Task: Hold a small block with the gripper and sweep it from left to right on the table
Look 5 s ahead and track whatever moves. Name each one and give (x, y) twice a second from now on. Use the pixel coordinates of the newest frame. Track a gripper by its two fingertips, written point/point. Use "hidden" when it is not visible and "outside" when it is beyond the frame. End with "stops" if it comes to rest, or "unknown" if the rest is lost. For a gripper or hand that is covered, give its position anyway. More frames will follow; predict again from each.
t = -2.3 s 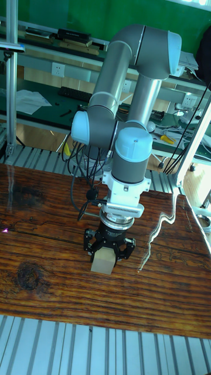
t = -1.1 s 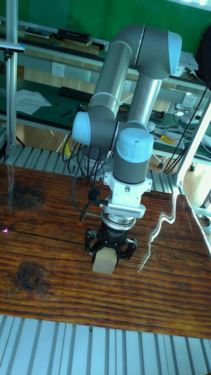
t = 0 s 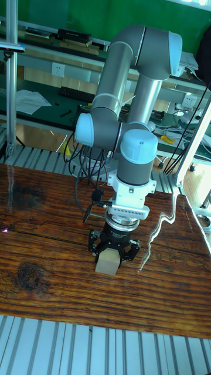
small wooden block: (108, 262) (108, 262) (108, 262) (108, 262) (108, 262) (111, 263) (113, 263) (113, 263) (114, 263) (115, 263) (116, 263)
black two-finger gripper: (96, 263)/(118, 268) (96, 263)/(118, 268) (96, 263)/(118, 268) (96, 263)/(118, 268) (96, 263)/(119, 268) (99, 264)/(121, 268) (101, 264)/(123, 269) (101, 264)/(123, 269) (102, 264)/(124, 269) (103, 264)/(125, 269) (104, 264)/(126, 270)

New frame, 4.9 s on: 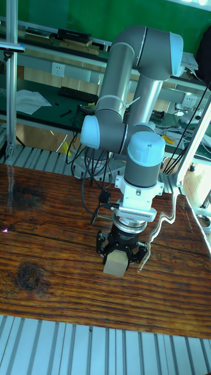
small wooden block: (116, 263) (118, 264) (120, 264) (121, 264) (122, 265) (122, 265) (124, 265) (126, 266) (128, 266) (129, 266) (130, 267)
black two-finger gripper: (104, 264)/(126, 270) (106, 265)/(128, 270) (107, 265)/(130, 271) (109, 265)/(132, 271) (110, 266)/(132, 271) (110, 266)/(132, 271) (112, 266)/(135, 271) (114, 266)/(136, 272) (116, 266)/(138, 272) (117, 267)/(140, 273) (118, 267)/(141, 273)

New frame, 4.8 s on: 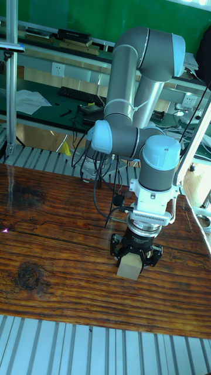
small wooden block: (130, 267) (131, 267) (132, 267) (133, 267) (136, 267) (138, 268) (143, 269) (149, 271) (147, 270) (144, 269) (141, 268)
black two-finger gripper: (117, 267)/(140, 273) (118, 267)/(141, 273) (119, 267)/(142, 273) (121, 267)/(143, 274) (123, 268)/(146, 274) (126, 268)/(148, 274) (130, 269)/(153, 275) (136, 271)/(159, 277) (135, 270)/(157, 277) (131, 269)/(154, 275) (128, 268)/(151, 274)

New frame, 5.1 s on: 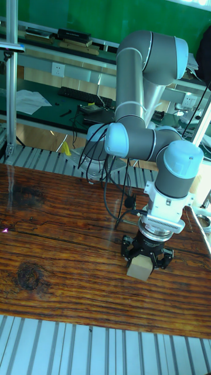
black two-finger gripper: (128, 267)/(150, 274) (127, 268)/(150, 274) (128, 269)/(151, 275) (128, 270)/(151, 276) (129, 270)/(151, 277) (129, 271)/(151, 277) (128, 271)/(151, 276) (127, 271)/(151, 273) (128, 272)/(151, 273) stops

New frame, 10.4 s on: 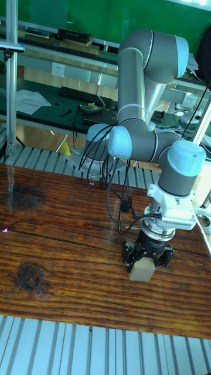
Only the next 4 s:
small wooden block: (142, 269) (143, 269) (143, 269) (143, 269) (144, 269) (145, 269) stops
black two-finger gripper: (129, 273)/(152, 272) (129, 273)/(152, 272) (129, 273)/(153, 272) (130, 273)/(153, 272) (131, 272)/(154, 272) (132, 272)/(155, 272) stops

